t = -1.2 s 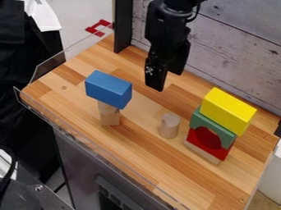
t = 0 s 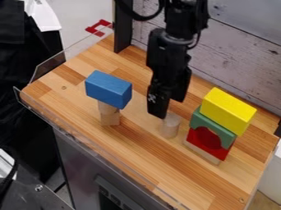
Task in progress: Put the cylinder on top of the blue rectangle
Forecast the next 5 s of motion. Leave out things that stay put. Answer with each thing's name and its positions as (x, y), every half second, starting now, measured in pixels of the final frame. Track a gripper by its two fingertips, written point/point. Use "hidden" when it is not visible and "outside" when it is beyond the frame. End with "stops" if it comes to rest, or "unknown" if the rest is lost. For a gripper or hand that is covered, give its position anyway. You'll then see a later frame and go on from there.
wooden cylinder: (169, 125) (169, 125) (169, 125) (166, 119) (152, 84) (138, 48) (116, 41) (100, 50) (100, 66) (102, 75) (103, 74)
black robot gripper: (159, 117)/(178, 100) (160, 123)/(178, 106) (160, 129)/(177, 112) (161, 122)/(172, 110) (145, 85)/(158, 73) (129, 49)/(143, 36) (104, 41)/(120, 27) (88, 50)/(104, 36) (88, 67)/(104, 53) (92, 76)/(106, 62) (93, 74)/(109, 60)

